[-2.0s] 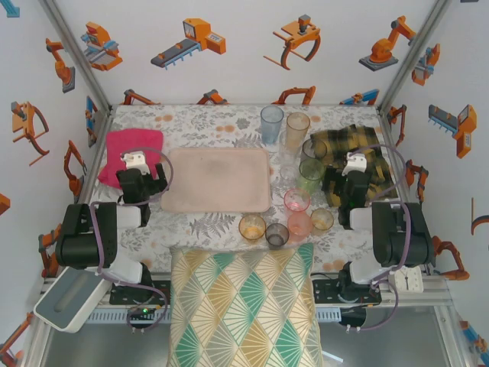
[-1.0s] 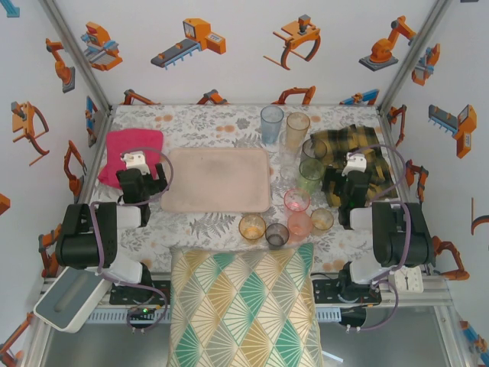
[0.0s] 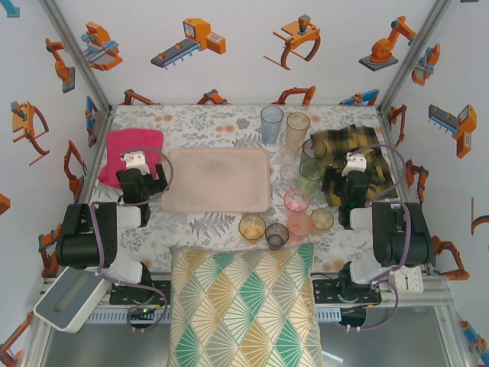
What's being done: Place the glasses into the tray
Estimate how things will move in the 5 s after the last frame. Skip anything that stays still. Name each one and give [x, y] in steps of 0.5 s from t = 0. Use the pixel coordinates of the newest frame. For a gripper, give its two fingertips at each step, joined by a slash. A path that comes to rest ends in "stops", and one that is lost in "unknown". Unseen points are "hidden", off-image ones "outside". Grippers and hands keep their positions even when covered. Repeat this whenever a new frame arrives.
robot's left gripper: [134, 171]/[159, 167] [134, 171]/[159, 167] [134, 171]/[159, 167] [134, 171]/[159, 168] [129, 165]/[156, 161] [125, 140]/[154, 140] [121, 137]/[152, 144] [133, 151]/[161, 159] [138, 150]/[165, 161] [146, 148]/[172, 157] [151, 147]/[176, 157]
robot's right gripper: [332, 170]/[358, 173] [334, 169]/[360, 174] [339, 168]/[366, 174] [350, 159]/[378, 168] [362, 157]/[389, 172] [357, 154]/[380, 174] [345, 167]/[367, 181] [320, 181]/[345, 187] [320, 169]/[341, 174] [326, 159]/[343, 165] [325, 161]/[340, 165]

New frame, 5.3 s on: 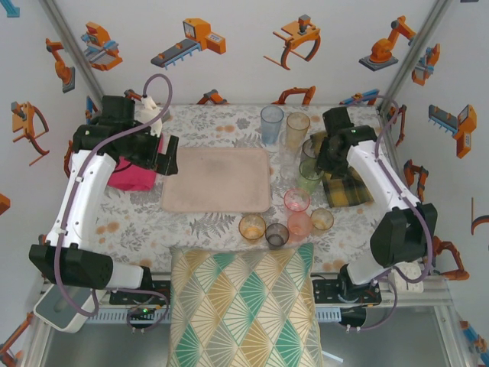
tall green glass: [309, 176] [309, 176] [309, 177] [310, 178] [312, 179] [315, 181] [321, 175] [325, 171] [293, 151] [264, 144] [257, 145]
robot's left gripper: [153, 147]/[179, 157] [153, 147]/[178, 156] [151, 147]/[177, 156] [151, 146]/[177, 156] [151, 146]/[177, 156] [150, 146]/[177, 155] [149, 145]/[176, 153] [149, 145]/[176, 153] [146, 143]/[174, 151] [134, 142]/[163, 147] [133, 146]/[162, 150]
robot's right gripper: [324, 163]/[336, 166] [324, 167]/[333, 169] [326, 168]/[332, 170] [329, 169]/[331, 169] [331, 169]/[331, 169] [335, 167]/[335, 167] [342, 160]/[342, 160] [347, 156]/[347, 156] [306, 132]/[306, 132] [276, 127]/[276, 127] [270, 129]/[270, 129]

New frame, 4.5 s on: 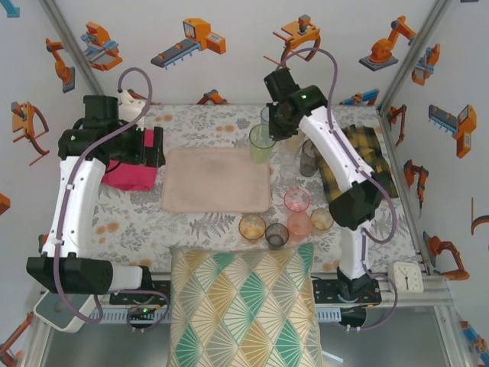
robot's right gripper: [277, 127]/[277, 127] [270, 129]/[270, 129] [269, 129]/[269, 129] [273, 128]/[273, 128] [270, 130]/[274, 130] [267, 129]/[276, 130] [267, 117]/[277, 118] [319, 118]/[334, 120] [330, 140]/[342, 144] [327, 142]/[338, 146] [328, 143]/[336, 146]

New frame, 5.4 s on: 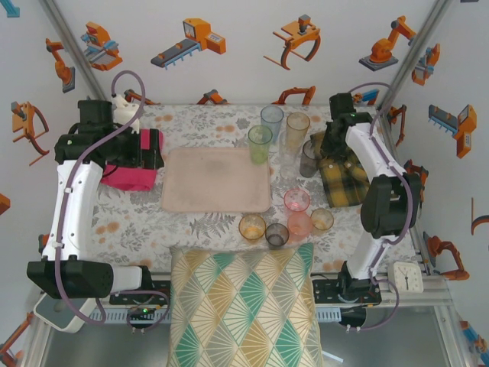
tall dark gray glass: [312, 158] [312, 158] [315, 157] [321, 155] [320, 153] [299, 152] [273, 156] [262, 160] [258, 162] stops
robot's right gripper: [328, 146]/[333, 148] [331, 147]/[331, 147] [334, 146]/[334, 146] [342, 140]/[342, 140] [348, 140]/[348, 140] [313, 132]/[313, 132] [286, 138]/[286, 138] [275, 141]/[275, 141] [272, 146]/[272, 146] stops

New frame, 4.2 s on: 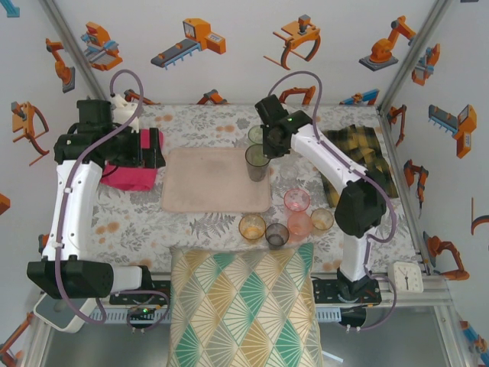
robot's right gripper: [272, 145]/[272, 145] [272, 149]/[272, 149] [271, 149]/[273, 149] [267, 146]/[274, 146] [267, 145]/[276, 145] [269, 136]/[279, 135] [309, 118]/[321, 120] [317, 123]/[328, 127] [308, 129]/[319, 133] [305, 129]/[314, 131] [305, 132]/[313, 134]

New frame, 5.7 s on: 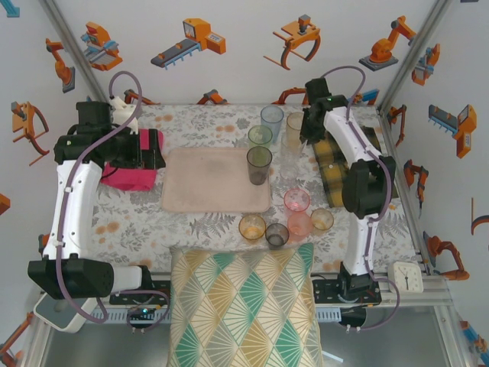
tall clear glass: [291, 149] [292, 149] [291, 149] [291, 148] [292, 147] [293, 144] [295, 141] [297, 145] [294, 156] [283, 171] [276, 179]
robot's right gripper: [306, 132]/[311, 133] [306, 133]/[310, 134] [307, 134]/[308, 134] [308, 134]/[308, 134] [308, 133]/[308, 133] [311, 128]/[311, 128] [314, 126]/[314, 126] [318, 126]/[318, 126] [314, 137]/[314, 137] [300, 156]/[300, 156] [288, 166]/[288, 166]

